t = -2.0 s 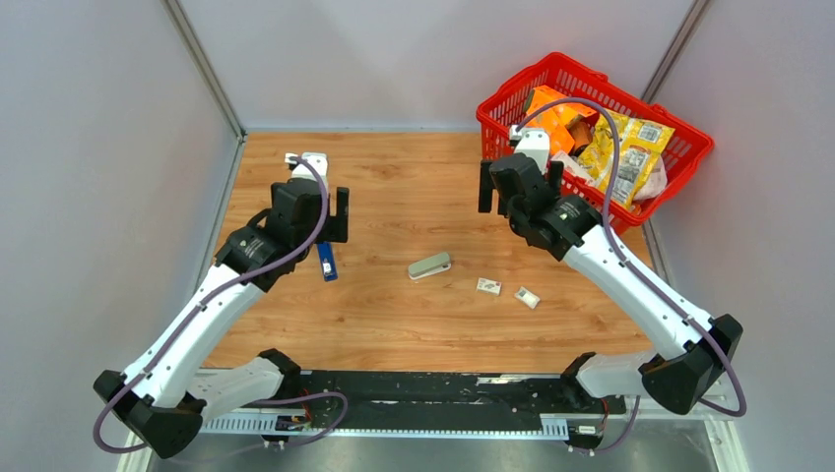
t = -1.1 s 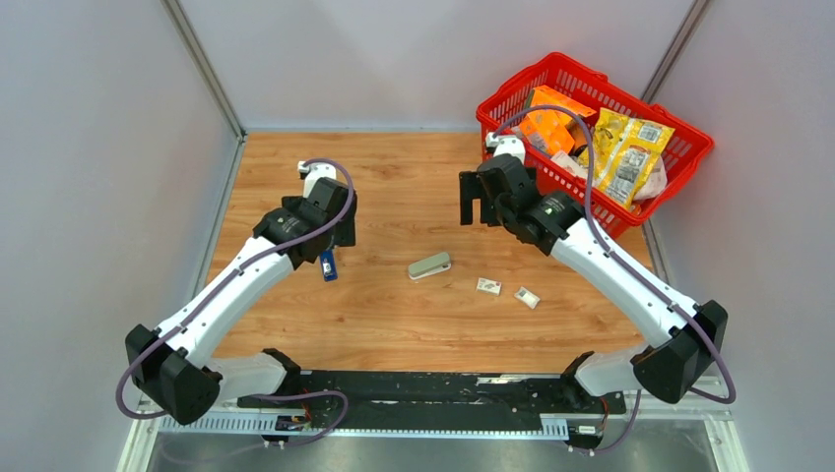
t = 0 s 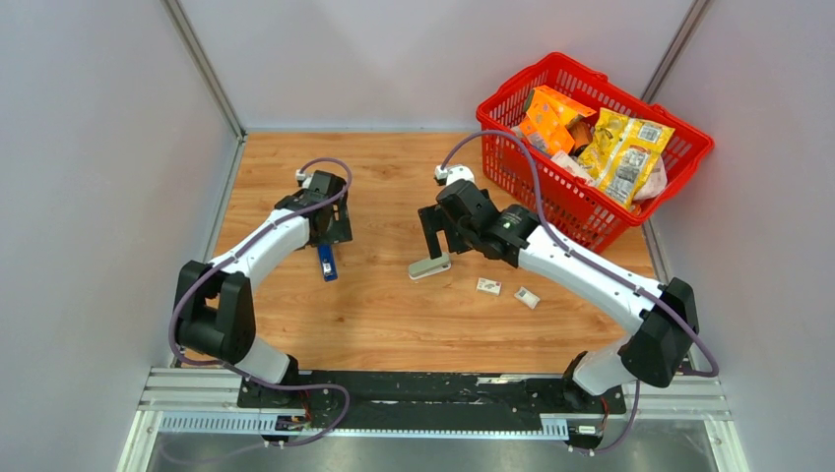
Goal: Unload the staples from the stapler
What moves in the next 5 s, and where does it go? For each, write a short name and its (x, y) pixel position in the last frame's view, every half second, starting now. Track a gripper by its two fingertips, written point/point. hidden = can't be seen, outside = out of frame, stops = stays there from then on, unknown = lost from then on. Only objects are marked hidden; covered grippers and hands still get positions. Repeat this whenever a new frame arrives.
blue and black stapler: (326, 253) (326, 253) (326, 253) (326, 253) (324, 253) (334, 255) (354, 252) (382, 266) (394, 291) (392, 310) (393, 316)
robot's left gripper: (304, 245)/(337, 239) (306, 248)/(335, 240) (308, 239)/(334, 233) (309, 238)/(328, 234) (315, 235)/(321, 234) (325, 237)/(333, 235) (354, 233)/(362, 234) (383, 243)/(390, 246) (398, 270)/(401, 276) (400, 288)/(401, 295) (399, 293)/(399, 301)
robot's right gripper: (434, 243)/(472, 230) (430, 245)/(469, 232) (428, 247)/(466, 233) (426, 250)/(464, 236) (425, 251)/(463, 236) (431, 252)/(470, 237) (438, 251)/(477, 234) (443, 271)/(474, 244) (431, 297)/(451, 263) (418, 299)/(429, 266) (410, 299)/(416, 273)

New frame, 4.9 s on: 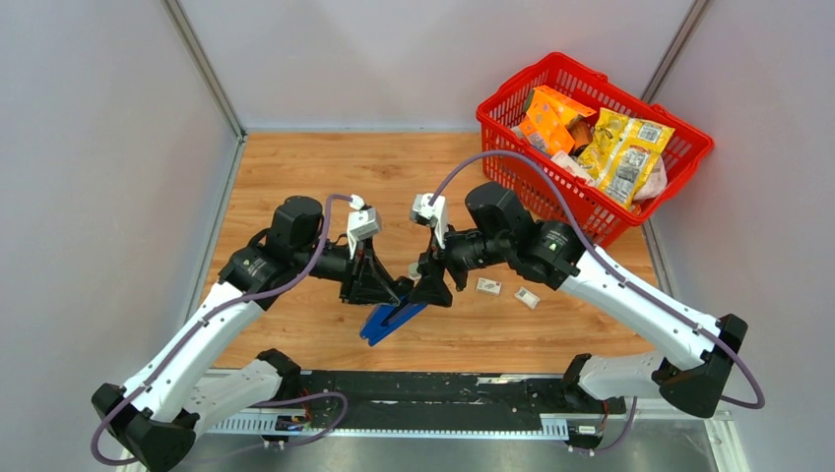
blue and black stapler: (393, 316) (393, 317) (392, 316) (393, 313) (389, 305) (390, 300) (394, 296) (394, 286) (395, 278) (394, 274) (392, 269)
robot's left gripper: (399, 293)/(399, 300) (398, 294)/(398, 302) (397, 295)/(397, 304) (398, 286)/(398, 295) (399, 274)/(399, 283) (400, 273)/(400, 282) (400, 269)/(401, 278) (399, 259)/(401, 267) (399, 248)/(403, 256) (400, 240)/(405, 246) (395, 232)/(401, 237)
robot's right gripper: (410, 298)/(418, 270) (409, 299)/(411, 284) (409, 302)/(409, 300) (420, 309)/(420, 306) (423, 315)/(423, 312) (425, 310)/(429, 293) (435, 292)/(441, 272) (420, 261)/(420, 261) (413, 254)/(413, 254) (408, 260)/(408, 260) (405, 265)/(405, 265)

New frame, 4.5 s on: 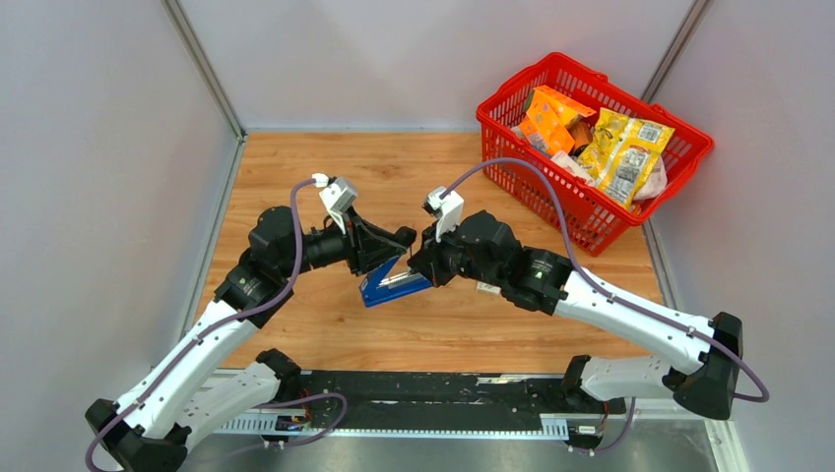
blue and black stapler: (394, 274) (391, 269) (389, 263) (377, 262) (371, 266) (362, 272) (356, 275) (357, 267) (363, 245) (367, 237) (379, 257)
robot's left gripper: (400, 239)/(404, 245) (395, 231)/(400, 236) (393, 224)/(399, 229) (386, 207)/(392, 211) (378, 214)/(386, 217) (369, 217)/(377, 220) (365, 222)/(373, 224) (362, 217)/(371, 219) (356, 211)/(364, 213) (362, 210)/(370, 212) (378, 231)/(384, 235)
robot's right gripper: (409, 261)/(409, 261) (404, 266)/(404, 266) (397, 269)/(397, 269) (387, 288)/(387, 288) (374, 287)/(374, 287) (367, 297)/(367, 297) (361, 305)/(361, 305) (370, 290)/(370, 290) (397, 271)/(397, 271) (406, 276)/(406, 276) (403, 257)/(403, 257)

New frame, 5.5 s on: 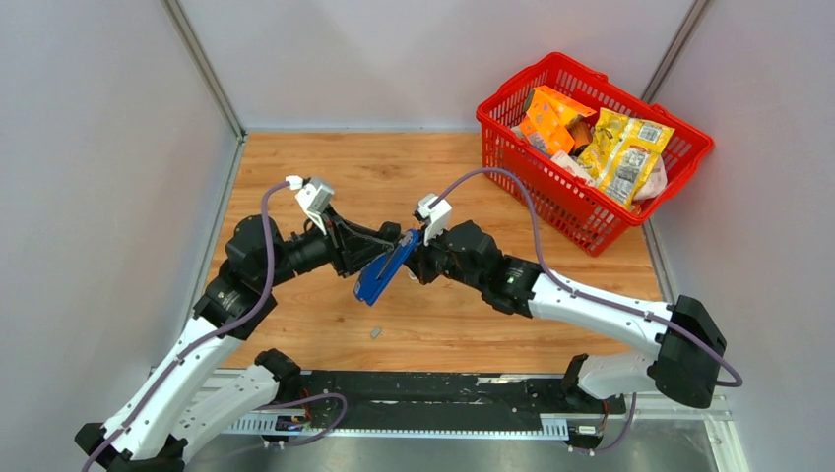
blue and black stapler: (386, 265) (394, 258) (404, 259) (407, 266) (403, 265) (378, 242) (350, 220) (337, 217) (333, 228) stops
robot's left gripper: (388, 238)/(393, 243) (402, 237)/(406, 242) (414, 242)/(418, 247) (411, 248)/(415, 255) (400, 243)/(405, 251) (369, 219)/(378, 225) (346, 197)/(356, 200) (332, 194)/(341, 195) (326, 209)/(335, 208) (319, 207)/(337, 206) (318, 195)/(346, 193)
robot's right gripper: (399, 257)/(399, 257) (403, 258)/(403, 258) (416, 263)/(416, 263) (419, 267)/(419, 267) (425, 254)/(425, 254) (468, 234)/(468, 234) (472, 244)/(472, 244) (468, 251)/(468, 251) (467, 255)/(467, 255) (464, 260)/(466, 260) (463, 261)/(467, 259)

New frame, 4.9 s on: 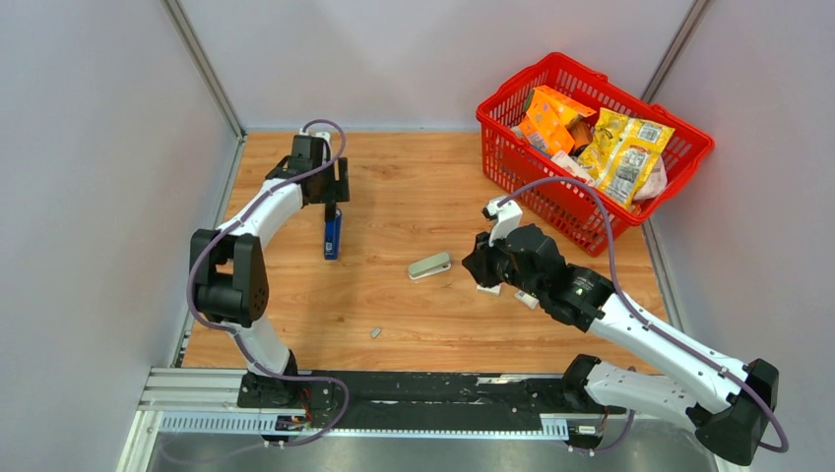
grey-green and white stapler: (429, 266) (429, 266) (429, 266) (429, 266) (429, 266) (429, 266) (429, 266) (433, 263) (437, 270) (438, 290) (434, 303)
robot's left gripper: (317, 198)/(345, 196) (384, 195)/(408, 205) (421, 222)/(437, 243) (433, 242)/(446, 264) (435, 248)/(446, 269) (434, 254)/(444, 273) (436, 255)/(443, 268) (438, 258)/(441, 265) (449, 259)/(452, 267) (451, 283)/(451, 291) (448, 294)/(446, 303)
robot's right gripper: (464, 261)/(467, 259) (463, 266)/(481, 257) (475, 270)/(500, 259) (474, 273)/(499, 262) (472, 274)/(498, 263) (469, 276)/(495, 265) (469, 276)/(495, 265) (472, 276)/(497, 265) (469, 282)/(491, 270) (461, 288)/(475, 273) (453, 301)/(462, 287)

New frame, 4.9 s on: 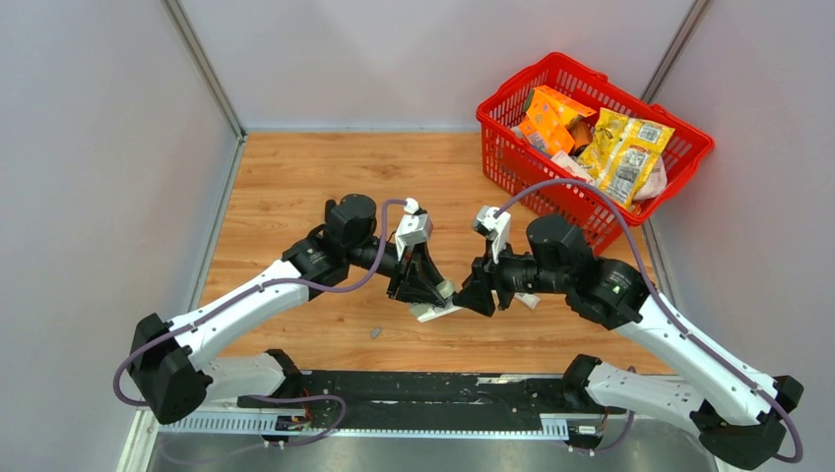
grey-green and white stapler: (434, 303) (433, 304) (431, 306) (429, 306) (429, 301) (431, 293) (431, 285) (426, 277) (422, 273) (415, 272) (403, 278)
robot's left gripper: (449, 294)/(447, 303) (449, 295)/(447, 305) (449, 296)/(446, 305) (444, 295)/(442, 304) (443, 276)/(442, 287) (445, 273)/(444, 284) (442, 268)/(443, 279) (436, 257)/(440, 266) (429, 251)/(435, 258) (421, 247)/(428, 252) (409, 253)/(417, 257)
robot's right gripper: (454, 300)/(462, 286) (449, 306)/(454, 293) (449, 306)/(453, 296) (445, 308)/(448, 298) (449, 326)/(451, 319) (454, 313)/(458, 306) (460, 298)/(473, 280) (448, 269)/(449, 269) (434, 267)/(434, 267) (422, 272)/(422, 272) (409, 286)/(409, 286)

